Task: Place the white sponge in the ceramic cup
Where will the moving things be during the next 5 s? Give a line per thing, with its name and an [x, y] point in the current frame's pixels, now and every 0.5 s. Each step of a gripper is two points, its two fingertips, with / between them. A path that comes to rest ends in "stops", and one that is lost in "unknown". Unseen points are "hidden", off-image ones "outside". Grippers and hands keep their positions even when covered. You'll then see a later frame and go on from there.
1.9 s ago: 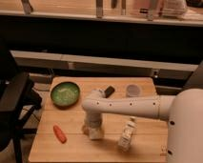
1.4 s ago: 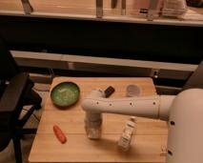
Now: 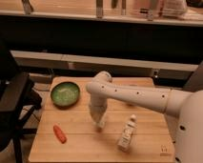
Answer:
white sponge: [101, 122] [104, 114] [107, 109] [111, 105] [118, 101] [122, 100] [127, 100] [129, 98] [132, 96] [132, 94] [134, 93]
white ceramic cup: [133, 95] [133, 95] [133, 95] [133, 95] [133, 95] [135, 94] [137, 93] [138, 92] [139, 91] stops
robot's right gripper: [98, 122]/[95, 120] [101, 113]/[99, 112] [103, 109]/[102, 108] [109, 104]/[107, 103] [116, 101]/[115, 100] [121, 100]/[120, 99] [126, 98]/[125, 97] [129, 97]/[128, 96] [131, 95]/[130, 94] [132, 93]/[131, 92] [134, 92]/[133, 91]

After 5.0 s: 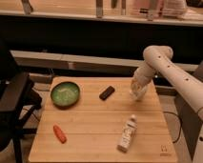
white sponge: [134, 93] [135, 91] [136, 90] [137, 89] [138, 88] [139, 87] [139, 86] [140, 86] [141, 85] stops
robot's right gripper: [134, 92]/[133, 91] [135, 90]/[134, 89] [136, 89]/[135, 88] [137, 89]/[135, 87] [139, 89]/[136, 85] [140, 88]/[137, 84] [140, 86]/[138, 83] [141, 85]/[139, 82] [141, 84]/[139, 82] stops

